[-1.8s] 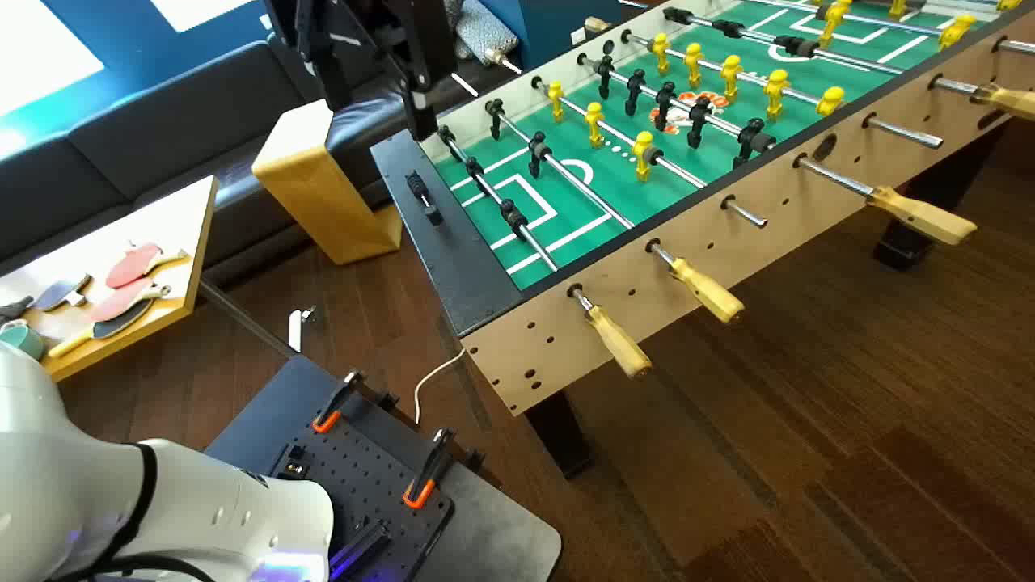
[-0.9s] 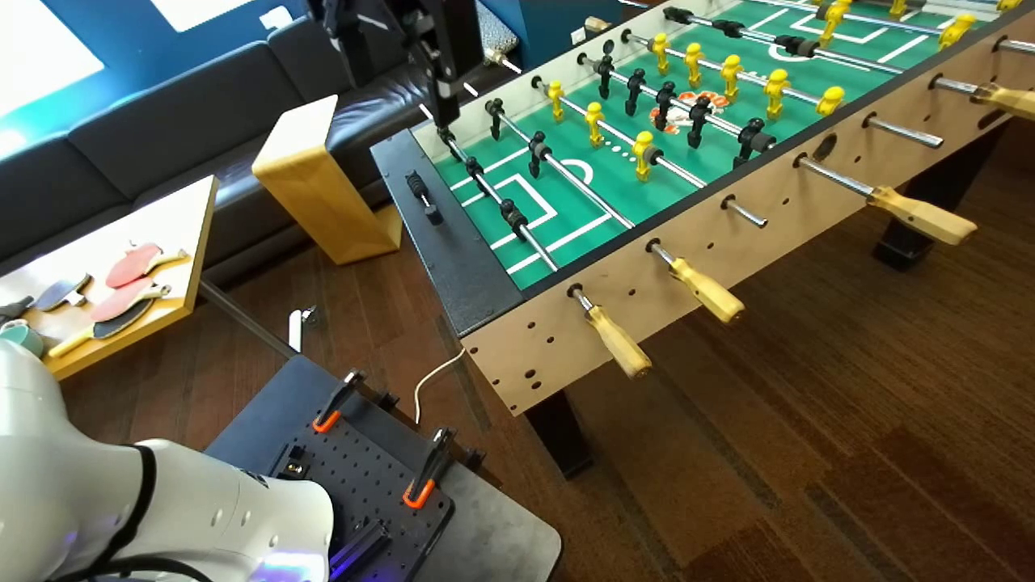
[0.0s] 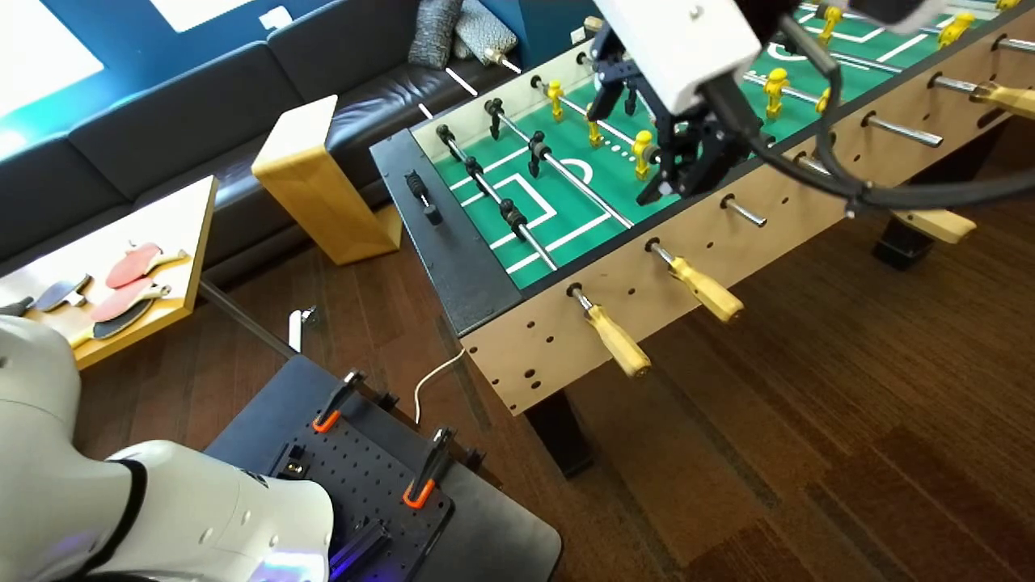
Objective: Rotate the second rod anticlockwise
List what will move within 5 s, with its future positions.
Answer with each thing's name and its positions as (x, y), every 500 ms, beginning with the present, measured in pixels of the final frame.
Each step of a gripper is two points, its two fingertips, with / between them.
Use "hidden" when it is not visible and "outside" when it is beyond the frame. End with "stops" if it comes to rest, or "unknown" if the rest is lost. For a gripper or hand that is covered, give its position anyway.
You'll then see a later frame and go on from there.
gripper: (651, 197)/(604, 122) (693, 248)/(669, 163) (681, 243)/(665, 159) (685, 279)/(700, 201) (710, 290)/(754, 227) (703, 286)/(749, 229) (707, 280)/(764, 248) (710, 295)/(756, 289) (709, 298)/(752, 297) (718, 300)/(752, 317) (716, 301)/(733, 328)

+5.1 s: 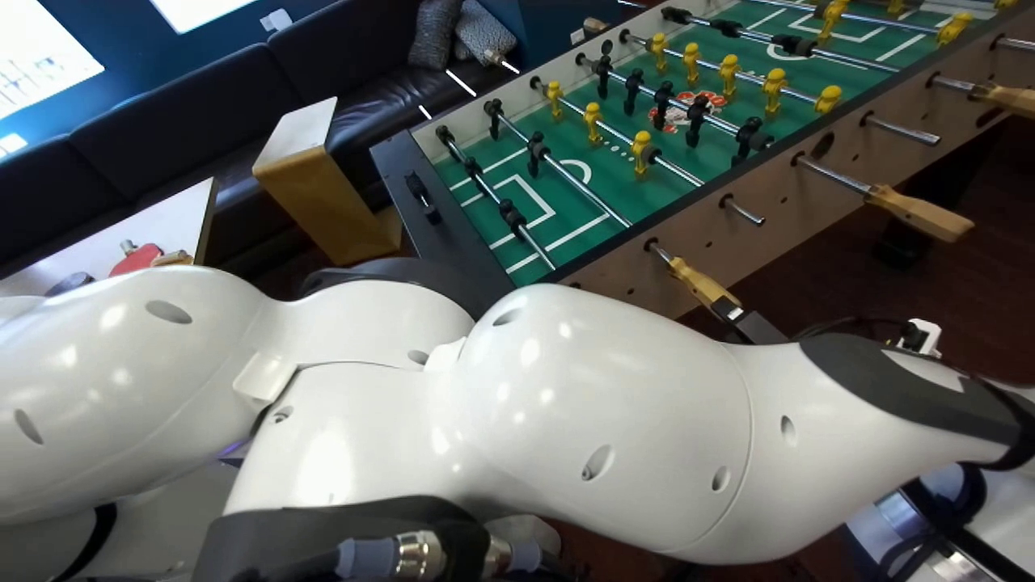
gripper: (718, 305)/(733, 333) (718, 308)/(733, 336) (715, 300)/(729, 328) (713, 296)/(725, 326) (711, 289)/(723, 319) (712, 286)/(725, 315) (711, 280)/(723, 308) (709, 289)/(715, 302) (708, 290)/(716, 301) (705, 294)/(719, 298) (703, 297)/(721, 297)

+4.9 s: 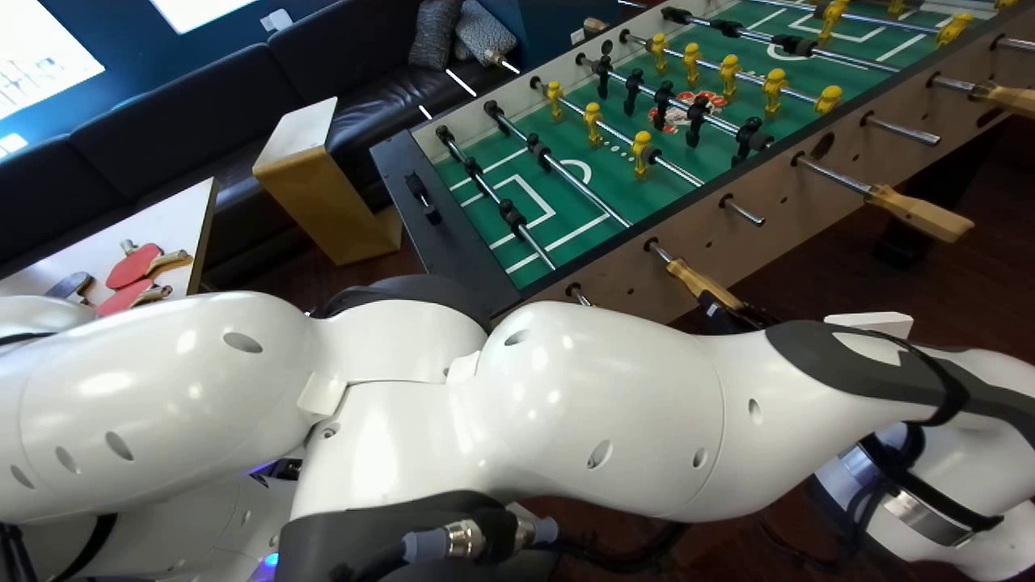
gripper: (703, 297)/(721, 297) (703, 298)/(721, 296) (702, 302)/(723, 293) (704, 307)/(726, 291) (705, 308)/(726, 291) (708, 310)/(724, 290) (711, 310)/(721, 291) (712, 310)/(720, 291) (715, 308)/(715, 293) (721, 306)/(713, 296) (789, 320)/(753, 299)

